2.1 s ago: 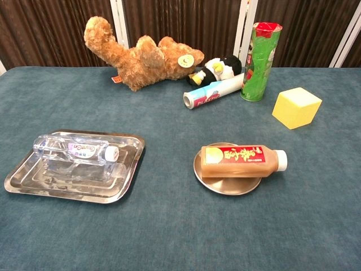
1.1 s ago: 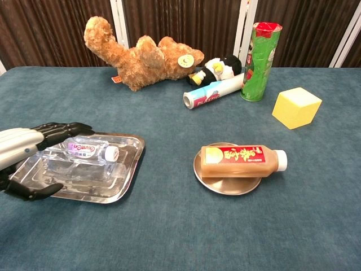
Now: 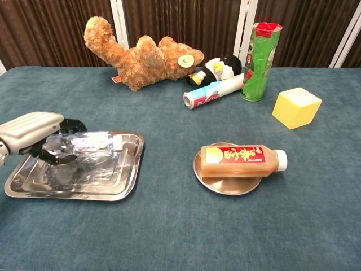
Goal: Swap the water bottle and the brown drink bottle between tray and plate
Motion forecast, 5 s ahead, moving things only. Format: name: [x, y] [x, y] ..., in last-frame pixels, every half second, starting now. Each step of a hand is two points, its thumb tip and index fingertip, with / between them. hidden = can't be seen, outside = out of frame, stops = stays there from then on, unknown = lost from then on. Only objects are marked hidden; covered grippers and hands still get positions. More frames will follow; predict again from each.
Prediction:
clear water bottle: [81, 143] [130, 113] [174, 108] [177, 112] [176, 116] [175, 120] stops
brown drink bottle with red label: [243, 161] [243, 161] [243, 161] [243, 161] [243, 161] [243, 161] [243, 161] [243, 165] [228, 175] [202, 197] [184, 221]
left robot hand: [76, 157]/[86, 132] [125, 123]/[133, 99] [170, 117]/[176, 97] [171, 128]/[186, 94] [122, 139]/[150, 96] outside outside outside outside outside outside
right robot hand: outside outside outside outside [360, 164]/[355, 107] [289, 181]/[266, 119] [229, 184]/[211, 132] [220, 180]/[211, 142] [200, 190]/[195, 152] [171, 215]/[165, 172] [163, 228]/[151, 177]

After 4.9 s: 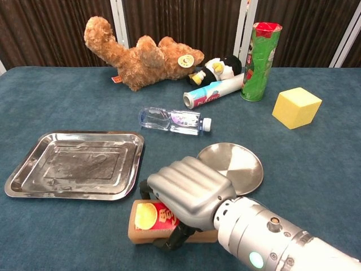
clear water bottle: [175, 121] [175, 121] [175, 121] [175, 121] [176, 119] [178, 106] [256, 139] [254, 159] [252, 165] stops
left robot hand: outside outside outside outside outside outside outside outside outside [0, 147]/[2, 95] [56, 227]/[101, 153]
right robot hand: [154, 243]/[146, 199] [187, 185]/[167, 116] [177, 139]/[172, 85] [175, 139]/[171, 96] [174, 130]/[179, 104] [176, 118]/[183, 92] [256, 153]/[254, 122] [255, 172]/[251, 142] [266, 177]/[243, 122] [337, 145]/[313, 90] outside

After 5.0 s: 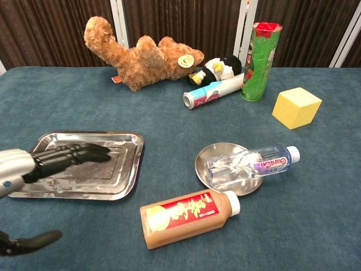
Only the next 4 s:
brown drink bottle with red label: [188, 218] [188, 218] [188, 218] [185, 211] [175, 186] [129, 150] [92, 139] [85, 148] [85, 152]
left robot hand: [61, 234]/[110, 158] [140, 270]/[187, 198] [168, 255]/[203, 191] [169, 242]/[197, 187] [159, 215]/[185, 161] [110, 173]/[139, 130] [73, 156]/[104, 123] [59, 156]/[93, 117] outside

